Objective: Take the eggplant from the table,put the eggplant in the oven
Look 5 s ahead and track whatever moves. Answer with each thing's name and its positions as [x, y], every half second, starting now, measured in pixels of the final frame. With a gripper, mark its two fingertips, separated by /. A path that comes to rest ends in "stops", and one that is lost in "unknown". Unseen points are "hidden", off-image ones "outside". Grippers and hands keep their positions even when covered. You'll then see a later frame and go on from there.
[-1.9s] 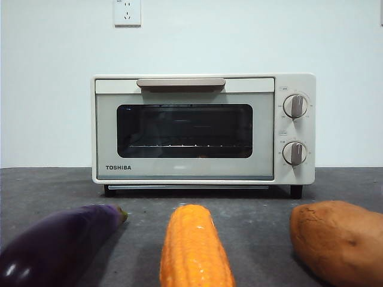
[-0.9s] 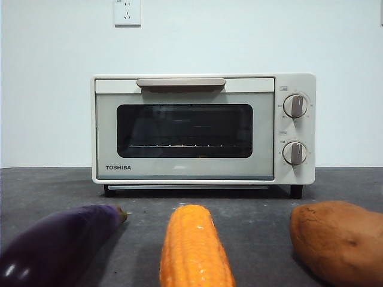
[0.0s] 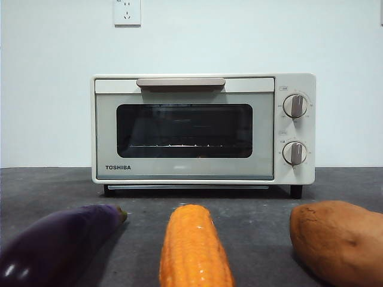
purple eggplant: [60, 247] [60, 247] [60, 247] [60, 247] [60, 247] [87, 249] [166, 77] hidden hidden hidden hidden
left gripper: outside [1, 51]/[4, 47] [1, 51]/[4, 47] [1, 51]/[4, 47] [1, 51]/[4, 47] outside [4, 39]/[7, 35] [80, 37]/[83, 34] [143, 52]/[147, 49] [170, 77]/[174, 75] [168, 86]/[173, 84]
right gripper: outside [337, 0]/[371, 21] [257, 25]/[302, 74] [150, 67]/[213, 112] [43, 139]/[126, 167] [43, 246]/[105, 231] [96, 105]/[123, 81] outside outside outside outside

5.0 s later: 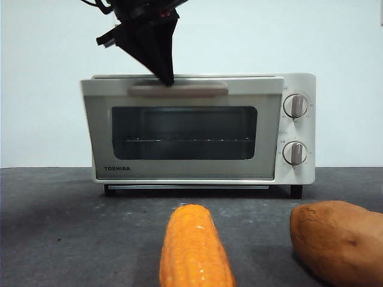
purple eggplant: hidden hidden [347, 1] [225, 74] [203, 126] [209, 136] [210, 136] [210, 136] [210, 136] [210, 136] [210, 131]
oven door with glass window: [183, 129] [179, 179] [178, 191] [178, 191] [178, 191] [178, 191] [178, 191] [178, 191] [178, 191] [178, 191] [180, 171]
left gripper: [168, 85]/[173, 84] [167, 89]/[173, 88] [101, 66]/[106, 64] outside [0, 116]/[3, 111] [0, 116]/[3, 111] [0, 118]/[4, 113] [17, 153]/[22, 148] [37, 194]/[43, 189] [55, 216]/[61, 210] [65, 186]/[70, 181]
right gripper: outside outside outside [171, 105]/[178, 99] [184, 136]/[190, 130] [188, 144]/[193, 135] [183, 143]/[190, 134] [175, 83]/[179, 78] outside outside outside

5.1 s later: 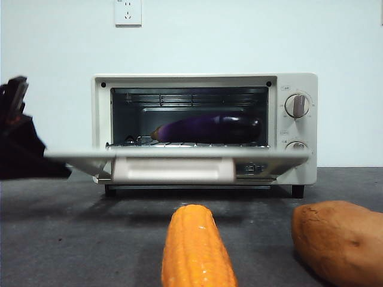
purple eggplant: [210, 129] [202, 132] stops
oven door with glass window: [181, 166] [186, 129] stops
left gripper: [66, 178]/[71, 172] [88, 62]/[90, 58] [46, 37]/[49, 33] [8, 45]/[12, 41] outside outside outside outside outside outside outside
right gripper: outside outside [293, 23]/[297, 26] [341, 75]/[345, 79] [346, 87]/[349, 92] [345, 85]/[348, 91] [345, 85]/[348, 91] [345, 85]/[348, 91] [345, 85]/[348, 91] outside outside

